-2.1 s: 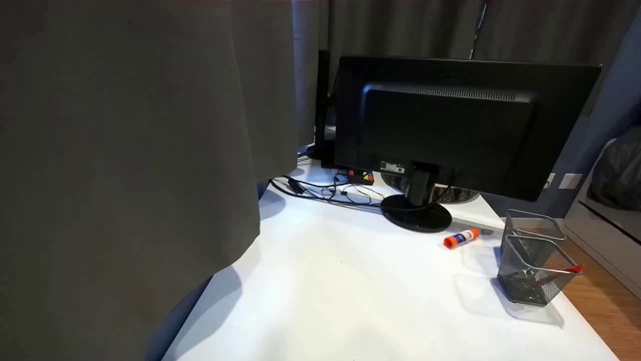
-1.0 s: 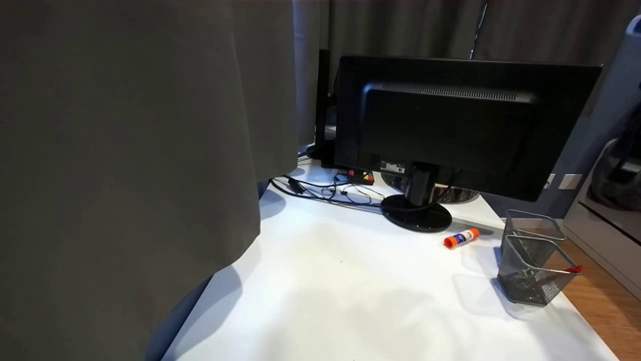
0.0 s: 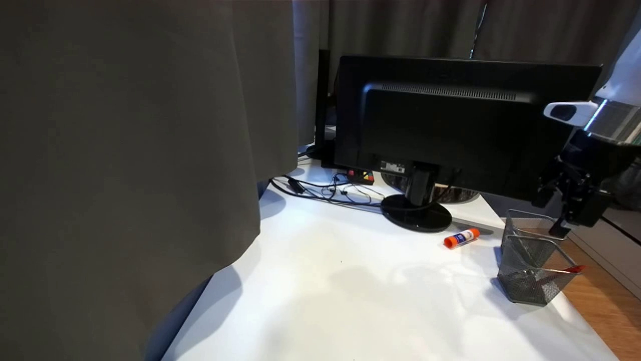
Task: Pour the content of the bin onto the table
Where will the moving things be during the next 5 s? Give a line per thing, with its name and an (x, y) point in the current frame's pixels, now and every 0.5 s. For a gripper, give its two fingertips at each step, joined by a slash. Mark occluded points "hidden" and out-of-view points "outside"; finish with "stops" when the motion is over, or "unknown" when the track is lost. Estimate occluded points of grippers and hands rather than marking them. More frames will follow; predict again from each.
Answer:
grey wire mesh bin: (533, 273) (533, 273) (533, 273) (524, 271) (484, 250) (457, 233) (430, 215) (412, 210) (398, 210) stops
red pen: (550, 279) (550, 279) (549, 279) (538, 276) (494, 262) (466, 243) (437, 224) (419, 218) (405, 217) (404, 214) (407, 211)
silver multitool: (521, 284) (521, 284) (521, 284) (512, 280) (469, 259) (445, 241) (420, 222) (403, 216) (388, 214) hidden hidden
red pocket knife: (528, 287) (528, 287) (528, 287) (518, 283) (474, 257) (449, 236) (424, 216) (408, 208) (396, 205) hidden hidden
black keychain with metal ring: (527, 283) (527, 283) (527, 283) (517, 279) (473, 256) (449, 239) (424, 223) (408, 217) (394, 215) hidden hidden
gripper: (538, 209)/(555, 235) (507, 216)/(529, 244) (499, 231)/(517, 252) (503, 245)/(509, 251) (465, 220)/(467, 223) (453, 216)/(454, 219) (426, 196)/(428, 199) (377, 192)/(379, 196) (380, 191)/(382, 195) (362, 213)/(364, 216) (375, 208)/(378, 209)

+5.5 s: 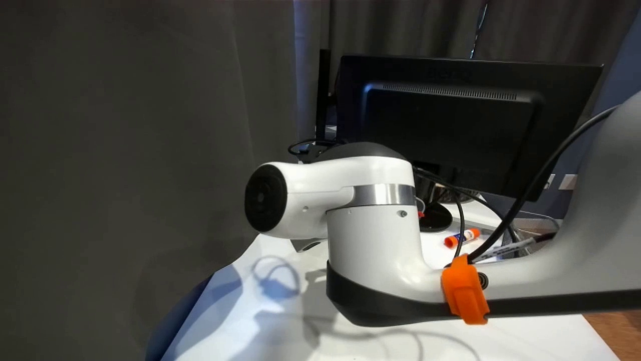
grey wire mesh bin: (398, 207) (422, 210) (443, 211) (451, 204) (457, 195) (467, 196) (469, 218) (463, 190) (477, 175) (496, 170) (461, 188)
red pen: (411, 208) (433, 206) (453, 206) (463, 203) (470, 195) (478, 201) (478, 226) (462, 239) (468, 312) (484, 309) (486, 311)
silver multitool: hidden hidden (431, 215) (439, 208) (447, 197) (458, 200) (457, 220) (450, 206) hidden hidden hidden
red pocket knife: hidden hidden (440, 204) (450, 199) (457, 188) (467, 189) (471, 210) (458, 214) (421, 300) hidden hidden
black keychain with metal ring: hidden hidden (447, 207) (457, 200) (468, 188) (479, 192) (479, 210) (473, 188) (466, 219) (445, 318) (441, 325)
gripper: (369, 213)/(372, 214) (383, 209)/(387, 210) (409, 197)/(413, 199) (414, 197)/(418, 200) (426, 184)/(430, 187) (432, 188)/(436, 190) (441, 201)/(443, 205) (433, 171)/(436, 175) (443, 167)/(446, 170) (463, 157)/(466, 161) (443, 161)/(445, 165)

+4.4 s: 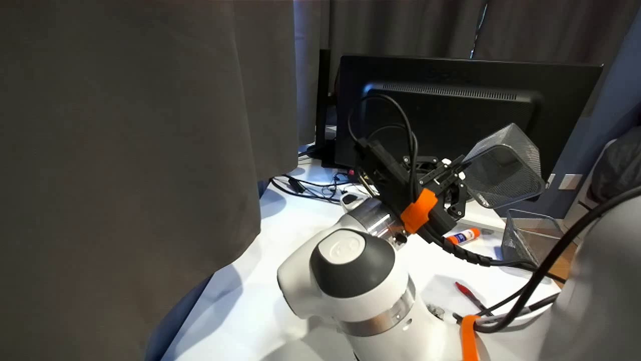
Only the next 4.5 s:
grey wire mesh bin: (503, 166) (468, 184) (434, 202) (414, 211) (405, 214) (405, 220) (399, 222) (389, 231) (385, 237) (391, 233)
black keychain with metal ring: (446, 317) (442, 324) (438, 330) stops
gripper: (462, 158)/(466, 162) (449, 157)/(452, 161) (414, 179)/(416, 183) (395, 178)/(396, 183) (386, 183)/(385, 187) (406, 194)/(405, 197) (404, 197)/(402, 199) (394, 203)/(392, 205) (392, 212)/(390, 214) (393, 202)/(385, 207)

